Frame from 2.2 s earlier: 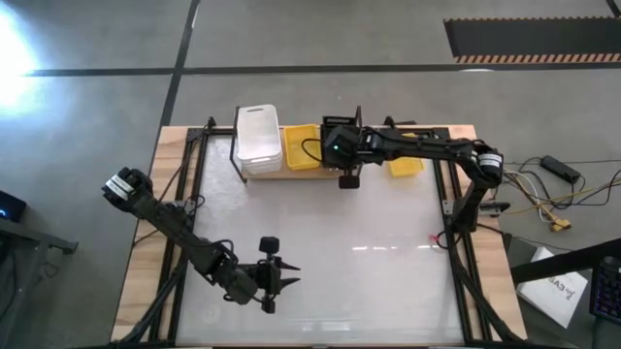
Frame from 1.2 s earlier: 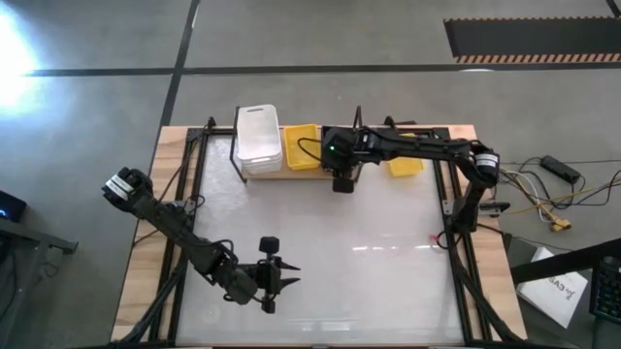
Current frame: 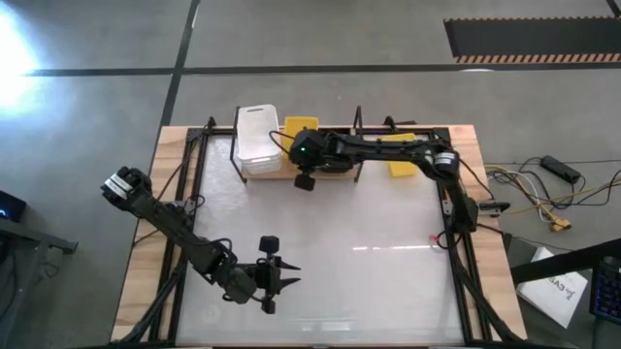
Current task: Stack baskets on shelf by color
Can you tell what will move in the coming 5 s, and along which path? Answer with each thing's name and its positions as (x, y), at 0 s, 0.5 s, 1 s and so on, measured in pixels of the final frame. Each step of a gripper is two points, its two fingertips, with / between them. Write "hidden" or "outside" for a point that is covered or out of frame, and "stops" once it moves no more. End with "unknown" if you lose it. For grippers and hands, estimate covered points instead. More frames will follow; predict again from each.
robot's left gripper: (300, 270)/(300, 278) (300, 271)/(300, 279) (300, 271)/(300, 279) (304, 263)/(305, 271) (308, 209)/(311, 216) (312, 166)/(312, 173) (309, 151)/(308, 165) (304, 146)/(303, 159) (309, 157)/(309, 165) (306, 159)/(305, 167) (300, 170)/(301, 179)
robot's right gripper: (298, 161)/(298, 161) (298, 161)/(298, 161) (335, 179)/(335, 179) (334, 171)/(334, 171) (344, 186)/(344, 186) (360, 261)/(360, 261) (359, 274)/(359, 274) (358, 276)/(358, 276) (358, 276)/(358, 276) (363, 261)/(363, 261) (410, 177)/(410, 176)

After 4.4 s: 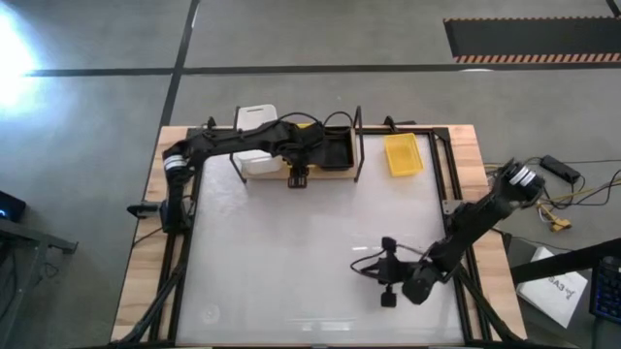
yellow basket: (403, 154) (403, 154) (403, 154) (403, 155) (407, 162) (377, 222) (329, 247) (311, 244) stops
robot's left gripper: (307, 160)/(307, 168) (300, 162)/(302, 171) (304, 199)/(304, 209) (302, 211)/(301, 221) (301, 219)/(300, 229) (299, 223)/(299, 233) (281, 256)/(280, 266) (266, 267)/(267, 277) (301, 272)/(302, 284) (314, 263)/(313, 273) (311, 265)/(310, 272)
robot's right gripper: (359, 272)/(359, 272) (405, 183)/(405, 183) (400, 180)/(402, 172) (398, 175)/(399, 167) (398, 175)/(399, 175) (381, 241)/(381, 241) (317, 271)/(317, 271) (307, 264)/(305, 254) (362, 260)/(365, 248) (365, 286)/(369, 277) (360, 289)/(362, 282)

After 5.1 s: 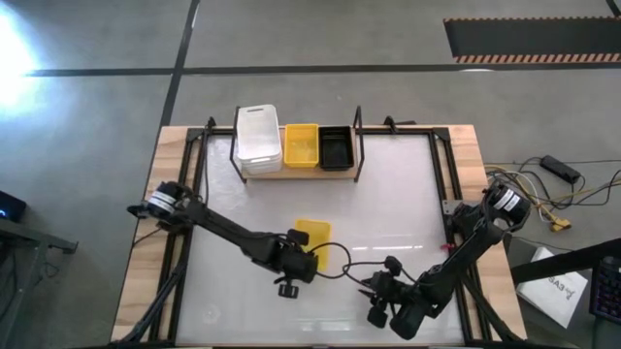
yellow basket: (310, 245) (309, 208) (307, 172) (306, 135) (304, 138) (301, 143) stops
robot's left gripper: (309, 267)/(308, 269) (306, 238)/(306, 238) (303, 153)/(303, 153) (304, 154)/(304, 154) (301, 149)/(302, 156) (308, 149)/(310, 155) (306, 160)/(308, 167) (296, 168)/(298, 174) (279, 209)/(280, 216) (253, 191)/(254, 198) (239, 192)/(239, 192)
robot's right gripper: (359, 289)/(362, 282) (359, 288)/(361, 282) (358, 285)/(359, 281) (357, 286)/(358, 282) (357, 286)/(358, 282) (357, 287)/(358, 283) (357, 287)/(358, 283) (359, 281)/(361, 277) (374, 242)/(374, 242) (385, 205)/(385, 205) (394, 200)/(394, 200)

